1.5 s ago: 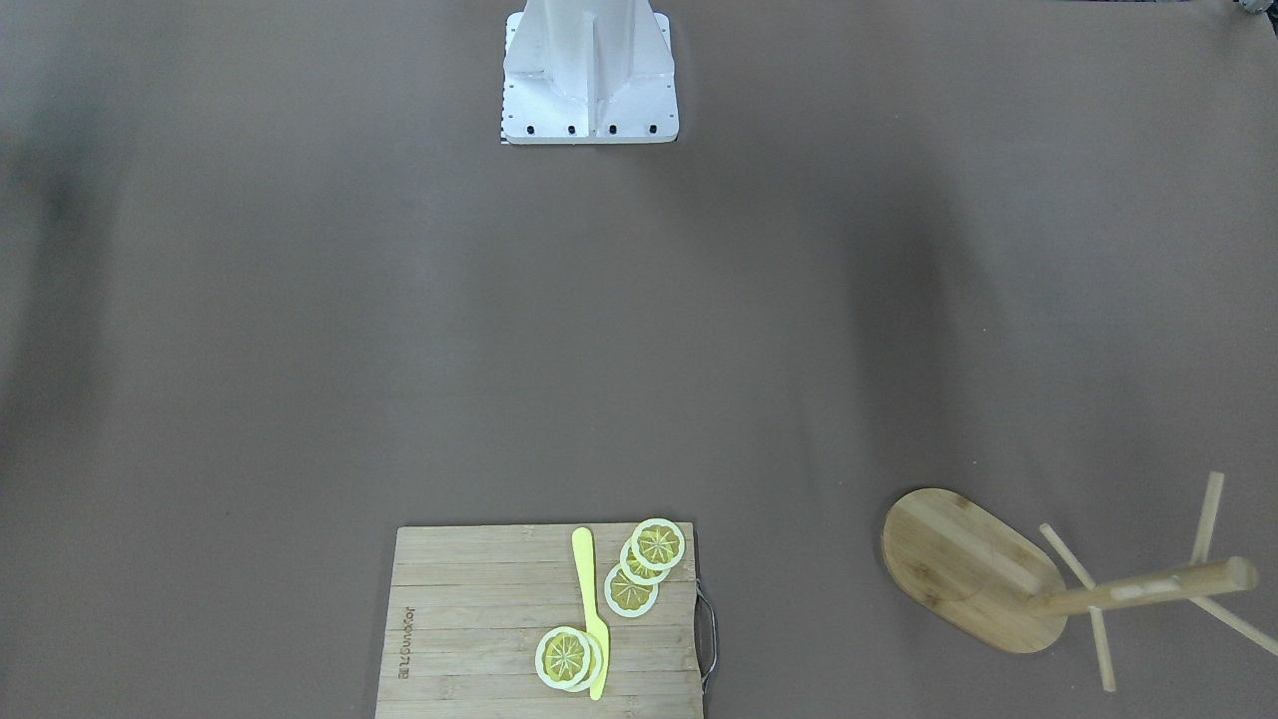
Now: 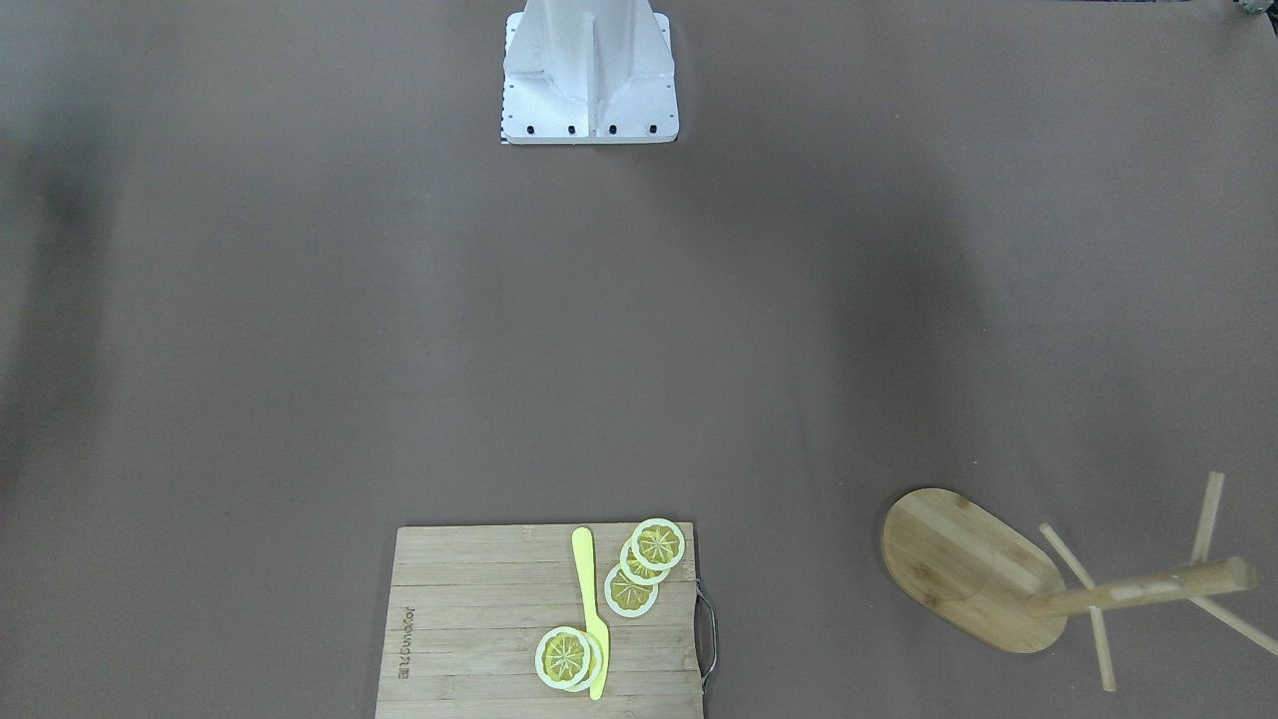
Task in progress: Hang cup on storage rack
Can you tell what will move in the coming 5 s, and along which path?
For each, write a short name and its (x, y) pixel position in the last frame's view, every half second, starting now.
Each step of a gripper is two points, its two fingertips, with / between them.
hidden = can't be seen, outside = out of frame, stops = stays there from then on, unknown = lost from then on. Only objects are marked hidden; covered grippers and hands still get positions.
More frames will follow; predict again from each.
robot's right gripper: outside outside outside outside outside outside outside outside outside outside (14, 406)/(10, 406)

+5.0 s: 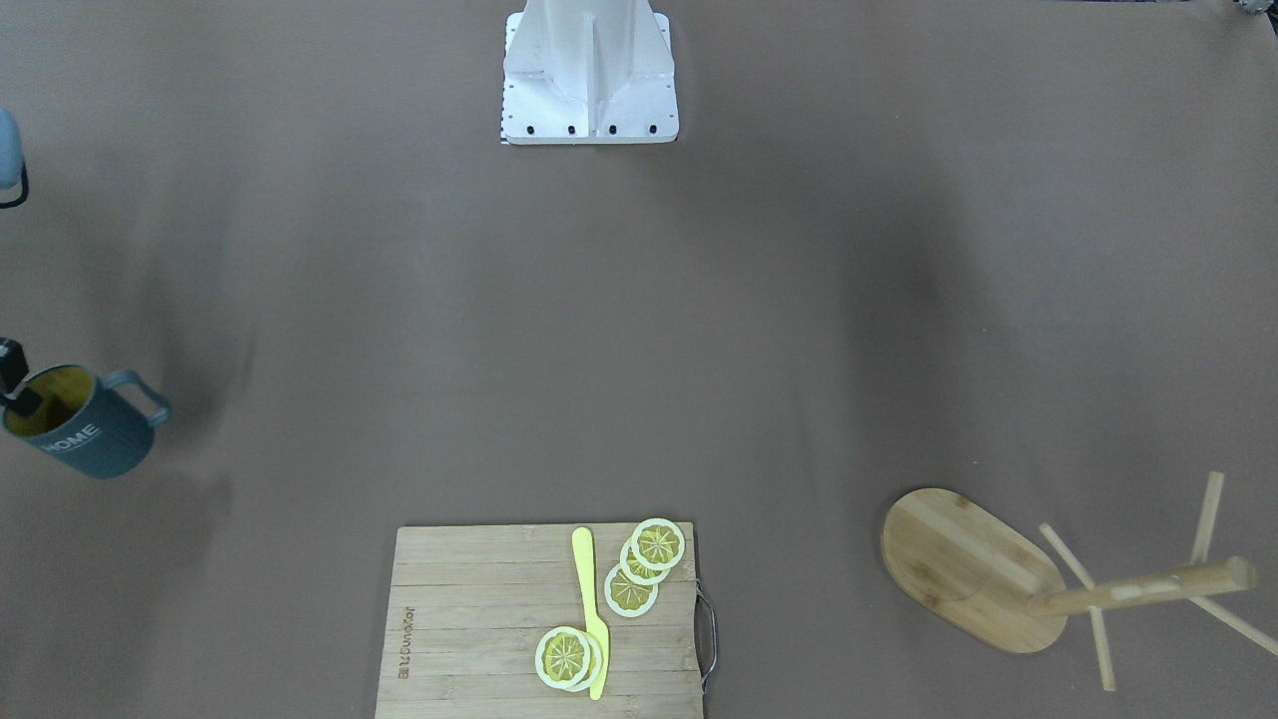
blue mug: (86, 421) (254, 377) (423, 332) (553, 298) (587, 294) stops
robot's left gripper: outside outside outside outside outside outside outside (1234, 399)/(1147, 354) (1028, 380)/(958, 334) (877, 353)/(816, 310) (753, 313)/(695, 275)
robot's right gripper: (24, 404)/(20, 403) (226, 340)/(222, 339) (414, 285)/(411, 284) (531, 272)/(528, 270) (568, 263)/(563, 260) (583, 264)/(557, 250) (555, 272)/(489, 245) (421, 307)/(344, 287) (240, 339)/(153, 330) (37, 334)/outside outside

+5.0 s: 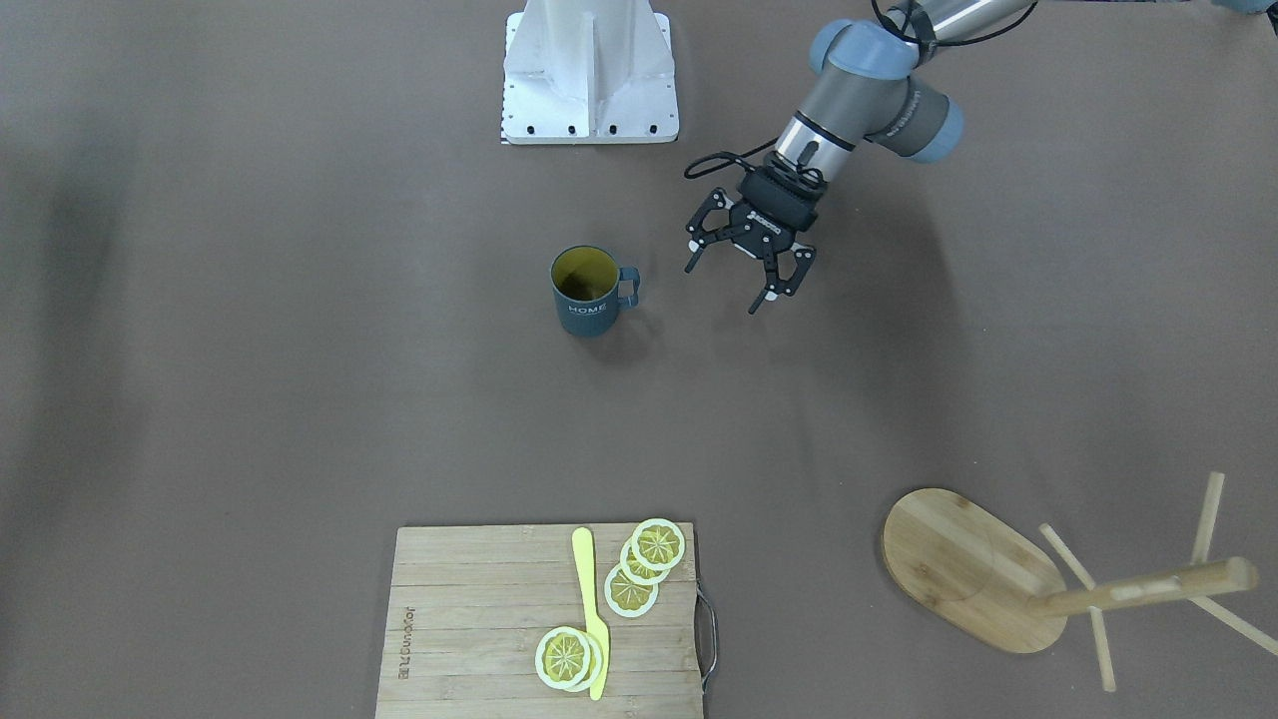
blue mug: (589, 292) (589, 292) (589, 292) (588, 292) (586, 292) (586, 291) (592, 282) (597, 288) (601, 299) (631, 339) (694, 412)
robot's left gripper: (748, 311)/(691, 273) (692, 281)/(636, 245) (654, 277)/(609, 249) (657, 291)/(620, 269) (658, 306)/(627, 289) (640, 314)/(618, 301) (631, 311)/(627, 309) (625, 308)/(621, 306) (628, 319)/(624, 317) (657, 358)/(653, 356) (698, 404)/(696, 405)

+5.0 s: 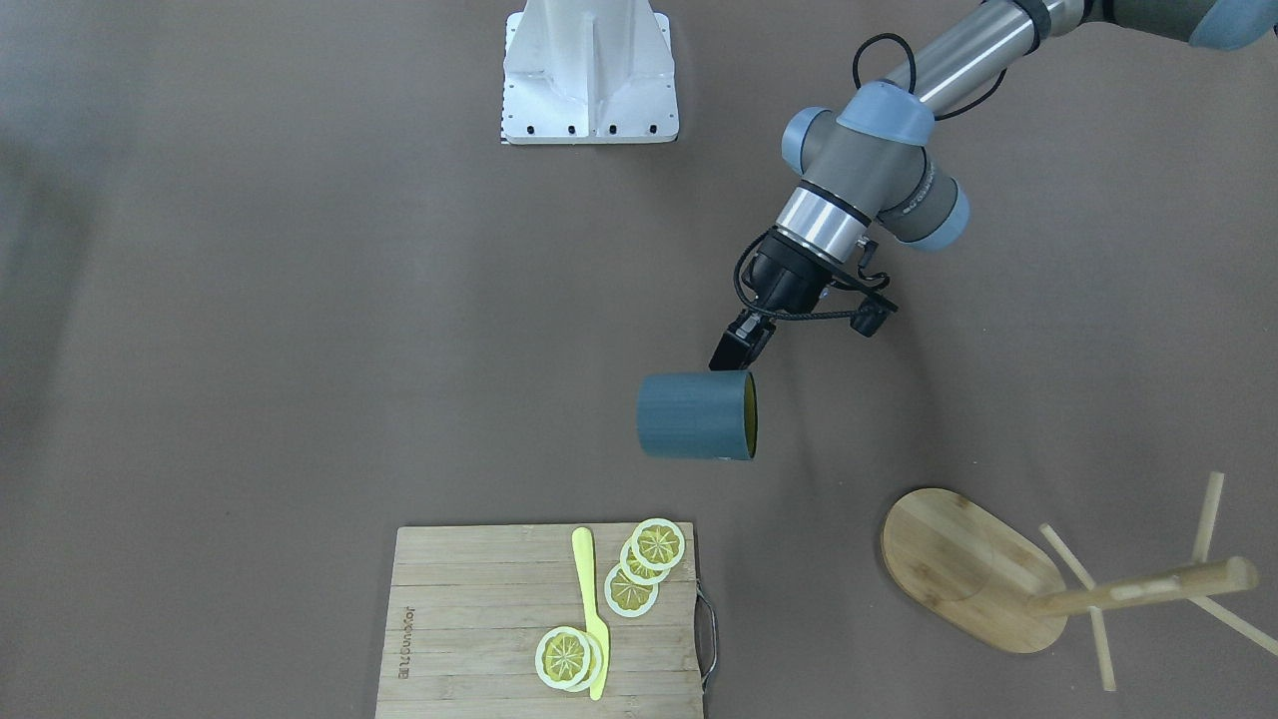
blue mug: (697, 415) (829, 494) (955, 567) (1024, 584) (1065, 592) (1075, 589) (1084, 585) (1091, 578) (1097, 570) (1101, 581) (1104, 595)
robot's left gripper: (701, 407)/(700, 408) (801, 485)/(802, 488) (894, 530)/(898, 534) (962, 551)/(967, 555) (982, 552)/(987, 556) (993, 548)/(998, 552) (999, 542)/(1005, 546) (1007, 534)/(1013, 537) (1012, 529)/(1017, 532) (1012, 526)/(1019, 530) (987, 502)/(1057, 544)

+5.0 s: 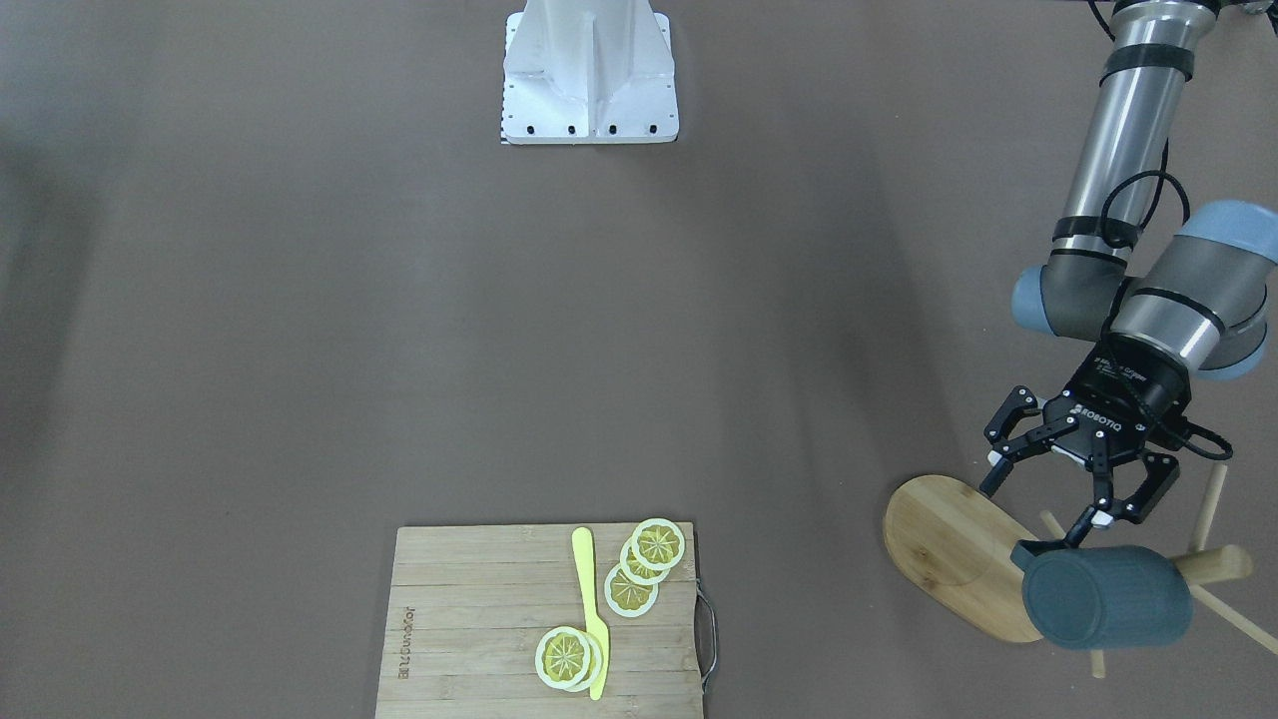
robot's left gripper: (987, 500)/(1058, 544) (984, 485)/(1076, 540) (989, 442)/(1084, 493) (956, 342)/(1031, 370) (944, 314)/(994, 308) (949, 313)/(984, 281) (962, 317)/(977, 262) (974, 322)/(967, 253) (979, 324)/(954, 248) (1005, 334)/(963, 257) (1052, 355)/(1000, 283)

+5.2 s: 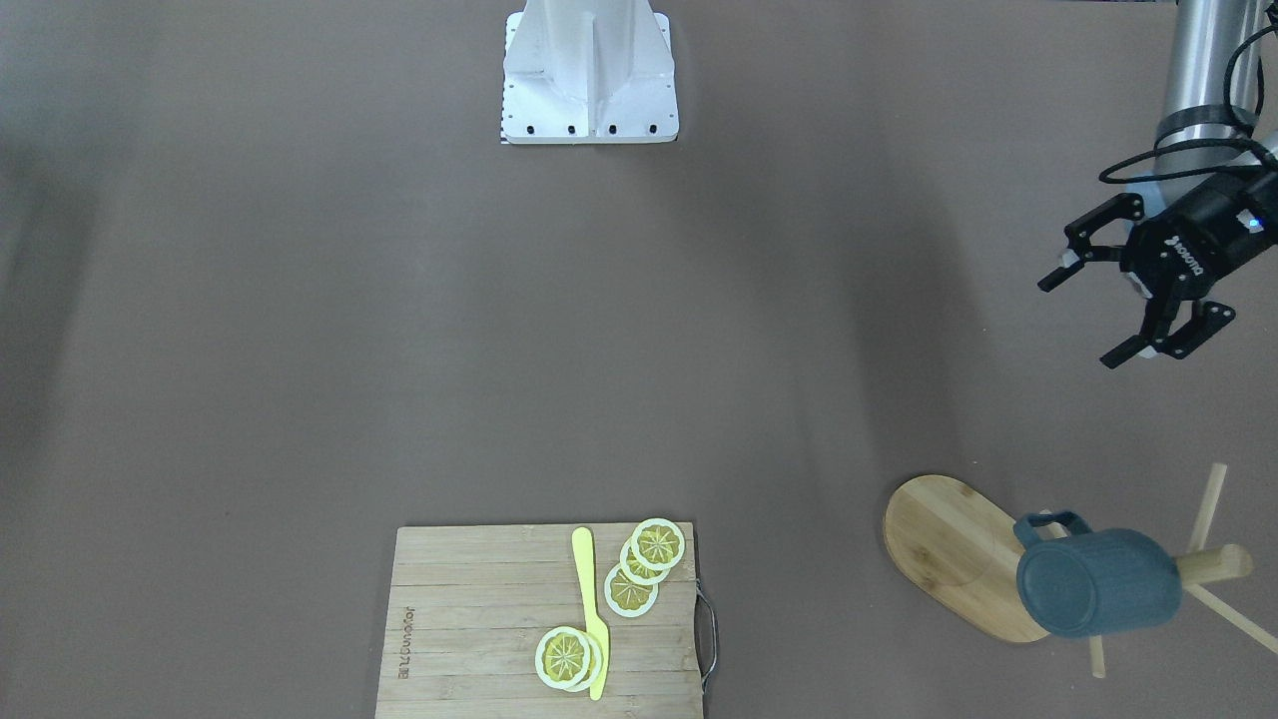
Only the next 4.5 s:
robot's left gripper: (1099, 363)/(1041, 293) (1210, 383)/(1139, 318) (1253, 401)/(1179, 343) outside/(1244, 366) outside outside outside outside outside outside

